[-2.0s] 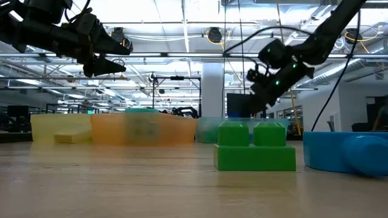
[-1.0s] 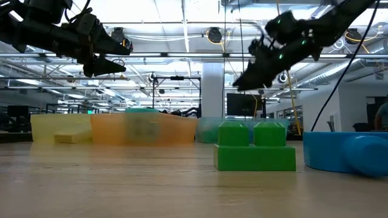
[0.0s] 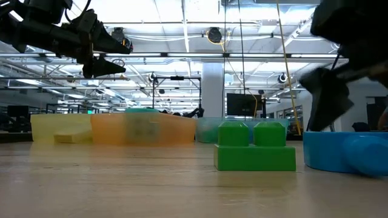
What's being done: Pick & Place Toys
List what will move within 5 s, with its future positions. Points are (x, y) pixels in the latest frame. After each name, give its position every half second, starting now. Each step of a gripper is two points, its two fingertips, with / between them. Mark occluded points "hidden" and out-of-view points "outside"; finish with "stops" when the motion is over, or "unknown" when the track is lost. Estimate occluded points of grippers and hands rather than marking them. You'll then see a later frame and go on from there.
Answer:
blue toy block: (350, 153) (347, 153) (327, 144) (171, 141) (61, 139) (50, 140) (50, 140) (60, 128) (143, 44) (157, 53) (160, 61)
robot's left gripper: (127, 70)/(131, 52) (126, 72)/(131, 53) (126, 72)/(131, 53) (126, 72)/(131, 54) (126, 81)/(130, 57) (96, 105)/(93, 91) (65, 145)/(44, 152) (67, 146)/(51, 148) (167, 49)/(164, 19) (176, 76)/(175, 46) (174, 81)/(170, 50)
robot's right gripper: (387, 105)/(315, 120) (377, 160)/(310, 158) (343, 155)/(303, 156) (298, 50)/(274, 68) (257, 4)/(252, 12) (263, 21)/(259, 26) (263, 22)/(260, 27) (263, 22)/(260, 27) (252, 34)/(244, 34) (181, 46)/(177, 29) (178, 64)/(172, 51)

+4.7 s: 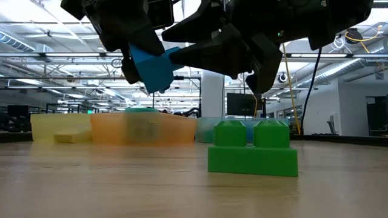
blue toy block: (155, 67) (163, 58) (170, 51) (177, 51) (207, 43) (230, 71) (247, 94) (259, 113) (259, 121) (259, 126) (259, 126)
robot's left gripper: (173, 84)/(169, 54) (175, 79)/(172, 47) (184, 71)/(182, 37) (187, 68)/(183, 27) (172, 23)/outside (134, 61)/(126, 43) (128, 63)/(124, 46) (128, 65)/(125, 45) (131, 72)/(132, 51) (176, 54)/(162, 32) (229, 118)/(215, 119)
robot's right gripper: (172, 54)/(166, 37) (183, 74)/(176, 60) (173, 60)/(166, 45) (172, 58)/(170, 53) (207, 33)/(205, 34) (235, 57)/(236, 58) (249, 103)/(251, 103) (259, 112)/(263, 112) (257, 95)/(263, 95) (261, 37)/(257, 46) (265, 27)/(258, 37)

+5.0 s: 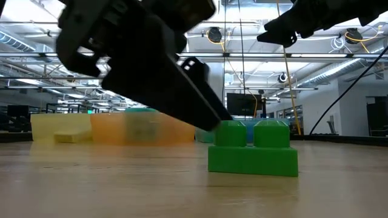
green two-stud toy block: (253, 151) (250, 124) (246, 97) (243, 71) (232, 57) (232, 64) (232, 62) (232, 59) (245, 47) (260, 35) (260, 38)
robot's left gripper: (229, 118)/(215, 119) (243, 143)/(237, 151) (244, 141)/(244, 143) (234, 72)/(238, 70) (221, 65)/(224, 62) (224, 63)/(227, 59) (224, 61)/(228, 57) (224, 57)/(231, 49) outside outside (107, 50)/(99, 30)
robot's right gripper: (265, 27)/(258, 37) (265, 26)/(259, 38) (265, 26)/(259, 38) (267, 35)/(260, 45) (270, 66)/(260, 75) (249, 58)/(236, 69) (236, 57)/(226, 66) (231, 61)/(228, 65) (243, 48)/(239, 53) (262, 31)/(257, 36) (263, 30)/(258, 36)

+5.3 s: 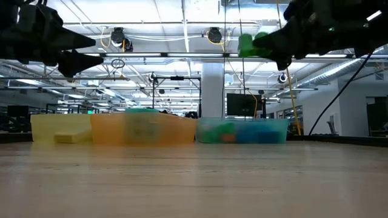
green two-stud toy block: (255, 46) (240, 97) (235, 119) (229, 124) stops
robot's right gripper: (255, 40)/(253, 45) (238, 89)/(241, 90) (241, 95)/(247, 98) (276, 52)/(282, 65) (294, 50)/(296, 66) (290, 71)/(295, 82) stops

